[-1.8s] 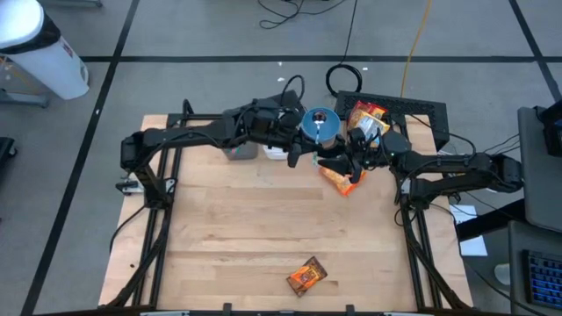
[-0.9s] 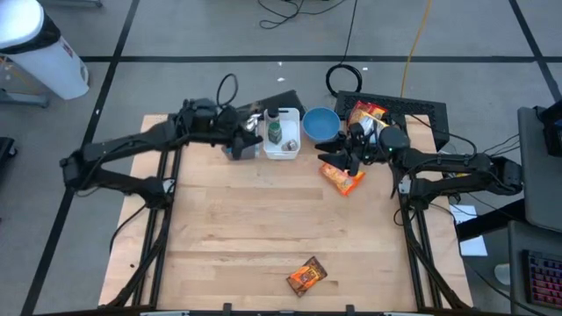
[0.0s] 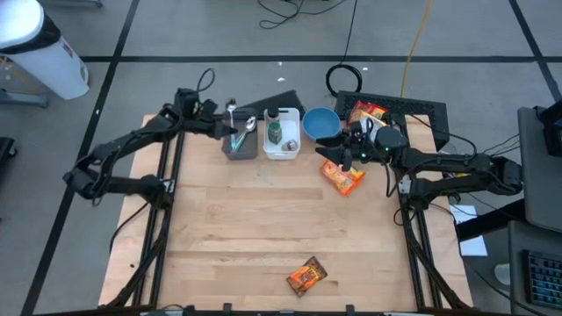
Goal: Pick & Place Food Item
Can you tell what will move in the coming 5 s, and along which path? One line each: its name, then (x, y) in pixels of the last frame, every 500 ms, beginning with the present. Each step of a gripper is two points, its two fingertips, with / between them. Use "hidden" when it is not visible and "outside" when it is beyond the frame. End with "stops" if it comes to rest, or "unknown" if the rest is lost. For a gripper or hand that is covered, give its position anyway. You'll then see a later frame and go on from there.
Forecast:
teal-handled spoon: (232, 123) (236, 119) (239, 127) (241, 134) stops
robot's left gripper: (237, 131)/(238, 132) (237, 130)/(238, 130) (238, 137)/(239, 137) (239, 144)/(240, 145) (239, 145)/(240, 145) (237, 142)/(238, 143) (238, 143)/(239, 144) (238, 148)/(239, 148) (237, 147)/(240, 148) (239, 135)/(241, 136) (238, 115)/(240, 117)

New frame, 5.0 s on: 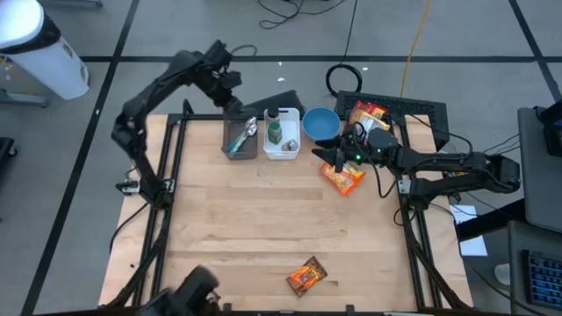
robot's left gripper: (238, 115)/(240, 117) (229, 123)/(230, 126) (247, 156)/(247, 158) (258, 159)/(256, 161) (260, 158)/(258, 160) (260, 158)/(258, 160) (260, 158)/(258, 160) (260, 153)/(259, 155) stops
robot's right gripper: (312, 150)/(314, 143) (313, 142)/(317, 136) (313, 140)/(316, 136) (310, 159)/(313, 156) (336, 175)/(345, 173) (346, 187)/(353, 187) (348, 190)/(354, 193) (349, 184)/(358, 188) (350, 182)/(355, 184) (348, 178)/(348, 178) (335, 168)/(335, 168)

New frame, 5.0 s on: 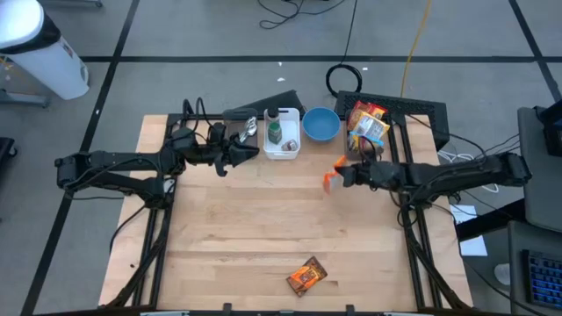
orange snack bag: (336, 175) (345, 148) (354, 125) (363, 108) (364, 108) (363, 123) (363, 130) stops
robot's left gripper: (260, 151)/(259, 153) (260, 151)/(259, 153) (260, 159)/(258, 161) (260, 164)/(259, 166) stops
robot's right gripper: (335, 168)/(335, 168) (346, 150)/(346, 150) (357, 117)/(357, 117) (369, 91)/(369, 91) (379, 92)/(379, 92) (372, 116)/(372, 116) (372, 119)/(372, 119) (371, 126)/(371, 126) (367, 123)/(367, 123) (360, 121)/(364, 124) (354, 105)/(364, 108)

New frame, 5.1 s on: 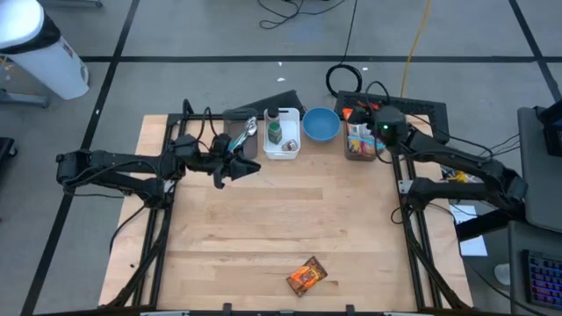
robot's left gripper: (261, 168)/(259, 170) (254, 153)/(252, 156) (255, 163)/(254, 166) (259, 181)/(259, 183) (278, 192)/(278, 194) (290, 197)/(290, 198) (289, 200)/(289, 202) (287, 211)/(287, 213) (284, 220)/(284, 223) stops
robot's right gripper: (356, 104)/(365, 106) (337, 109)/(341, 103) (315, 174)/(314, 167) (330, 237)/(328, 230) (339, 244)/(339, 239) (330, 247)/(330, 242) (319, 264)/(320, 259) (318, 265)/(320, 260) (325, 263)/(328, 257) (319, 251)/(323, 245) (317, 256)/(320, 250)

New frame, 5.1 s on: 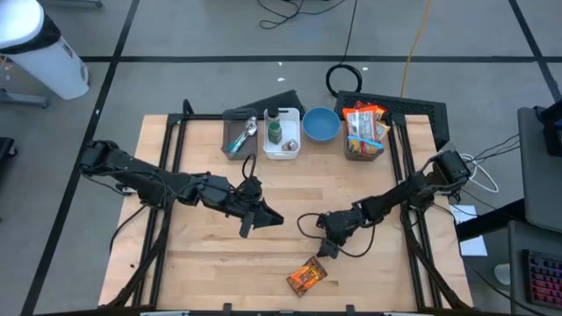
brown and orange snack packet: (306, 276) (306, 276) (305, 279) (303, 282) (303, 282) (303, 282) (301, 285) (298, 290) (298, 290) (301, 282) (309, 253)
robot's right gripper: (318, 257)/(321, 251) (316, 264)/(318, 258) (316, 267)/(318, 261) (317, 268)/(319, 262) (316, 269)/(318, 263) (315, 269)/(317, 263) (316, 272)/(318, 266) (316, 275)/(319, 269) (317, 271)/(317, 270) (314, 262)/(314, 262) (314, 238)/(314, 238)

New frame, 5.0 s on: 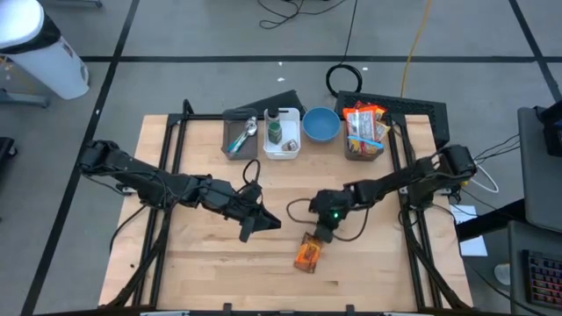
brown and orange snack packet: (309, 253) (310, 233) (308, 222) (303, 218) (299, 215) stops
robot's left gripper: (281, 224)/(281, 227) (281, 223)/(281, 226) (282, 214)/(282, 217) (284, 203)/(284, 207) (287, 198)/(287, 202) (294, 209)/(293, 213) (289, 202)/(289, 206) (294, 201)/(293, 206) stops
robot's right gripper: (314, 238)/(314, 238) (314, 226)/(314, 226) (309, 218)/(309, 218) (303, 208)/(303, 208) (302, 209)/(302, 209) (300, 208)/(300, 208) (301, 210)/(301, 210) (302, 211)/(302, 211) (300, 210)/(300, 210) stops

